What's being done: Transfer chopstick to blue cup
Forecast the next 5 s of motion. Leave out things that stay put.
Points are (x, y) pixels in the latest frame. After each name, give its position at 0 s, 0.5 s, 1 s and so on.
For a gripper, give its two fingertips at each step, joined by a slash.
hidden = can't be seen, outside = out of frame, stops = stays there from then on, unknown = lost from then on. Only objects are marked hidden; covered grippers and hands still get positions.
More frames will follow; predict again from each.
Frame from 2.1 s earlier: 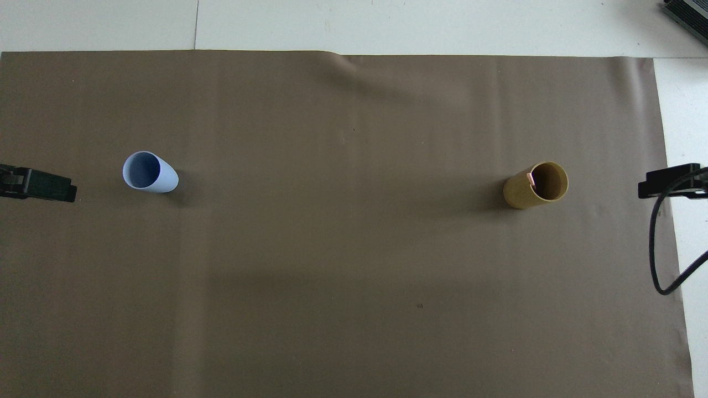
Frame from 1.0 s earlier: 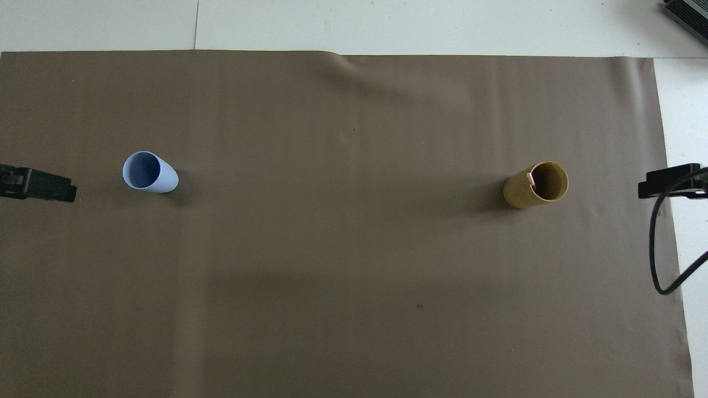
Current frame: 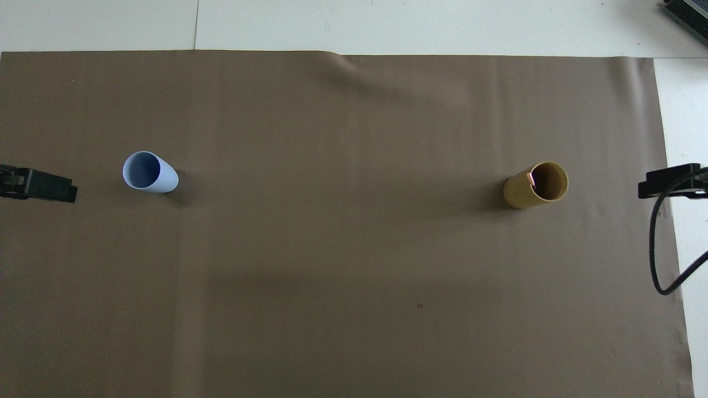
blue cup: (150, 172) (150, 172) (150, 172) (150, 172) (150, 172) (150, 172) (150, 172) (150, 172) (150, 172) (152, 171) (169, 166)
left gripper: (76, 195)/(72, 188) (76, 195)/(72, 188) (77, 195)/(72, 188) (77, 193)/(73, 186) (82, 179)/(77, 174) (106, 163)/(103, 158) (122, 156)/(120, 153) (139, 159)/(136, 155) (143, 162)/(137, 158) (142, 164)/(132, 161) (153, 161)/(149, 159)
right gripper: (638, 190)/(646, 180) (638, 190)/(646, 180) (638, 190)/(646, 180) (638, 190)/(646, 180) (638, 190)/(646, 180) (638, 190)/(646, 180) (638, 191)/(646, 181) (638, 193)/(646, 183) (638, 194)/(646, 184) (623, 187)/(630, 177) (572, 161)/(567, 146)

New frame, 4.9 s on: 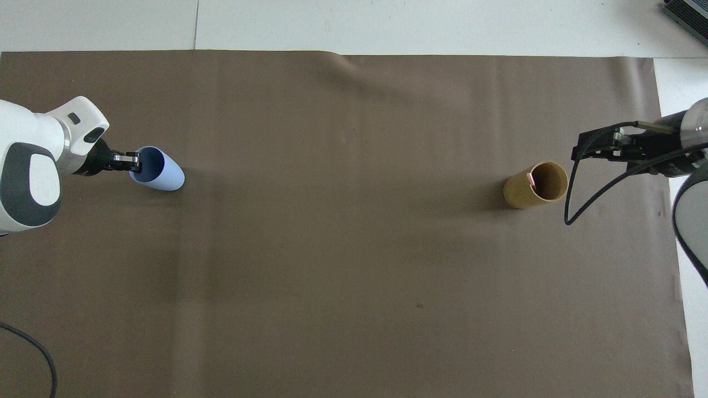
blue cup: (157, 168) (209, 158) (278, 177) (340, 209) (342, 216) (342, 219) (342, 219) (342, 219) (342, 219) hidden hidden
tan cylindrical holder: (537, 185) (537, 185) (537, 185) (533, 183) (517, 175) (521, 174) (521, 174) (521, 174) (521, 174) hidden hidden
pink chopstick: (529, 182) (529, 182) (529, 183) (528, 185) (527, 184) (538, 183) (555, 181) (568, 189) (489, 220) (390, 235) (334, 231)
left gripper: (140, 164)/(136, 161) (196, 153)/(191, 151) (279, 171)/(274, 170) (349, 207)/(345, 205) (352, 214)/(347, 211) (353, 209)/(346, 206) (320, 190)/(314, 188) (218, 174)/(213, 171) (119, 170)/(114, 165) (83, 171)/(78, 166) (82, 173)/(78, 168)
right gripper: (572, 156)/(577, 145) (574, 176)/(533, 151) (559, 198)/(523, 171) (544, 204)/(525, 185) (536, 197)/(538, 191) (544, 195)/(548, 189) (561, 194)/(565, 188) (573, 204)/(577, 197) (487, 235)/(491, 228) (382, 245)/(385, 237) (325, 236)/(326, 228)

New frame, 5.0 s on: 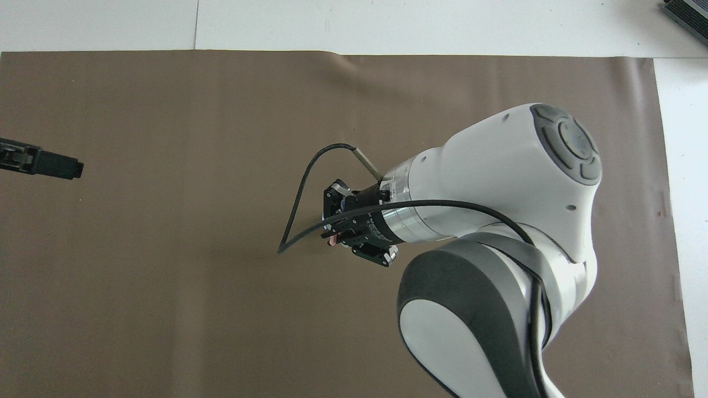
left gripper: (82, 171)/(77, 166) (87, 195)/(83, 188) (91, 201)/(86, 193) stops
right gripper: (324, 235)/(325, 228) (329, 242)/(330, 234) (331, 238)/(333, 230) (344, 248)/(327, 214) (401, 220)/(384, 190) (487, 178)/(484, 168) (572, 176)/(575, 164) (608, 185)/(614, 171) (609, 195)/(614, 180) (624, 189)/(629, 177) (626, 190)/(632, 178)

